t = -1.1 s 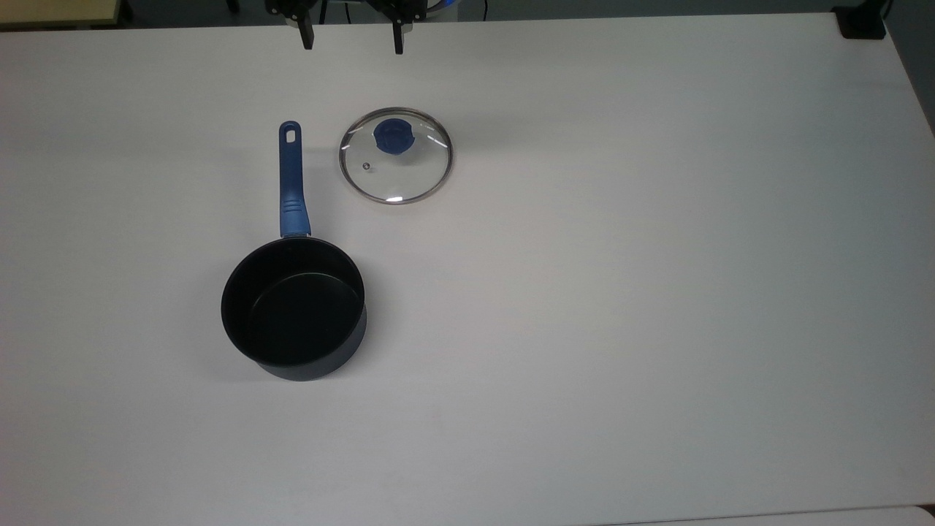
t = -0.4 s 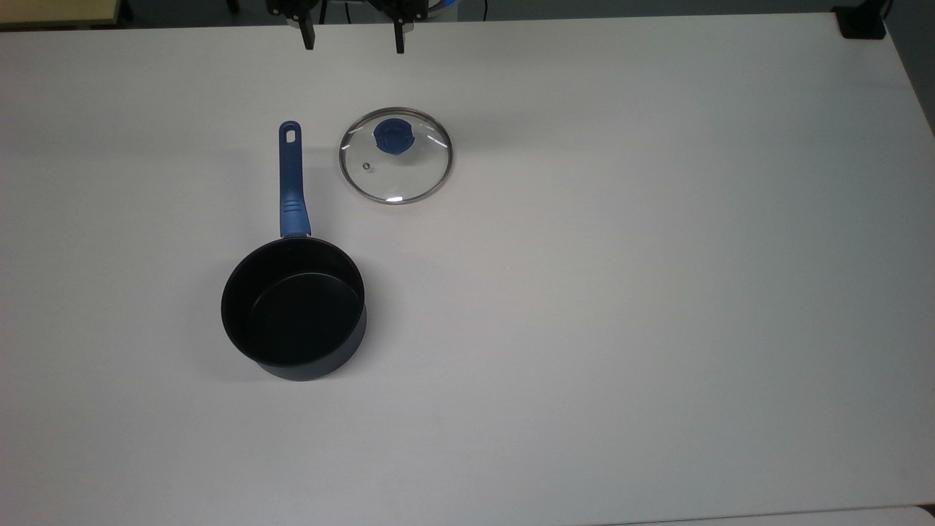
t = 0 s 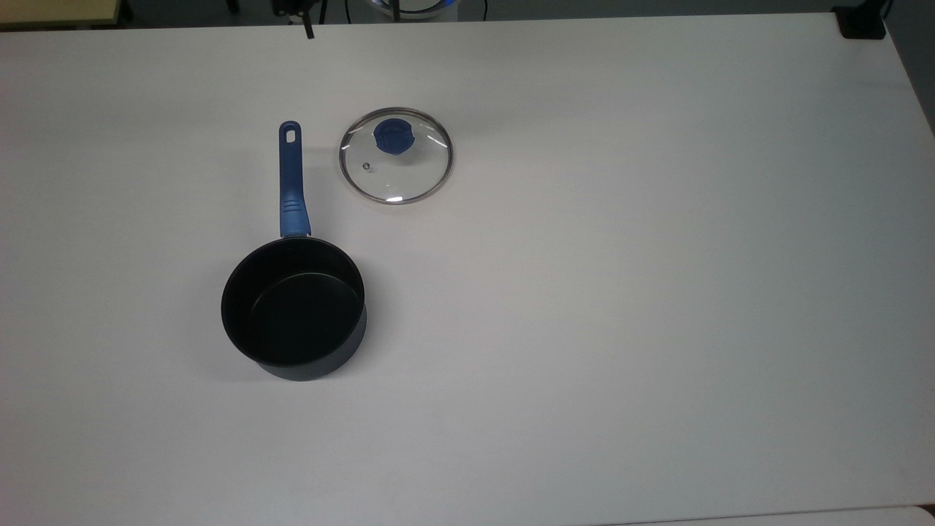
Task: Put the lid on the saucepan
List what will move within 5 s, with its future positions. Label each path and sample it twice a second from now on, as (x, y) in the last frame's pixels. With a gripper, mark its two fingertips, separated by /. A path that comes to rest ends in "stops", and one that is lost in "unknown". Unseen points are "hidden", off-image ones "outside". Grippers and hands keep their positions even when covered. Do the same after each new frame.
glass lid with blue knob: (396, 153) (396, 153) (395, 153) (393, 155) (393, 154) (387, 152) (340, 151) (275, 241) (284, 287) (294, 298) (298, 298)
gripper: (315, 36)/(392, 22) (337, 90)/(404, 88) (379, 134)/(436, 143) (367, 140)/(423, 149) (375, 148)/(416, 154) (365, 139)/(404, 146) (309, 129)/(356, 138) (243, 217)/(289, 230) (267, 271)/(308, 288) (265, 280)/(307, 297) (261, 273)/(322, 297)

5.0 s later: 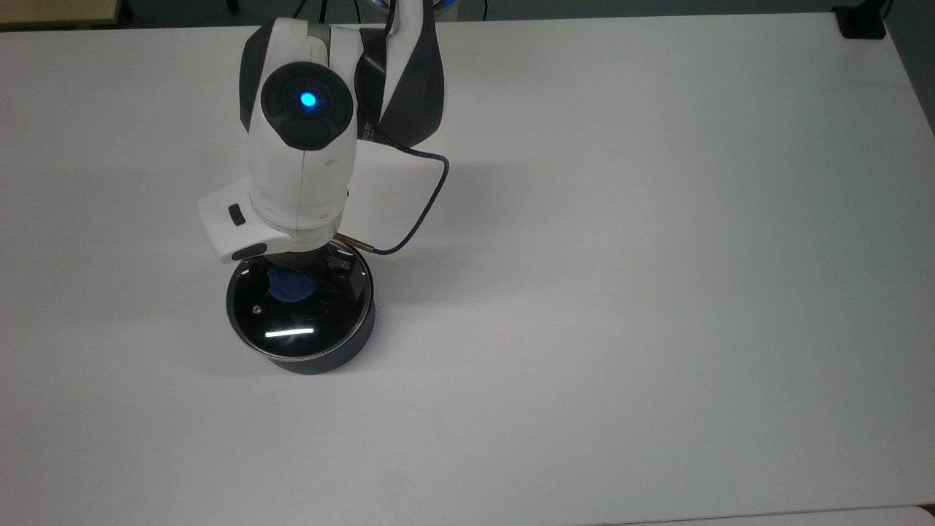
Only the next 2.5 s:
gripper: (262, 274)/(319, 297) (272, 240)/(338, 268) (268, 109)/(339, 144) (316, 11)/(393, 37) (294, 26)/(376, 37) (292, 26)/(375, 37)

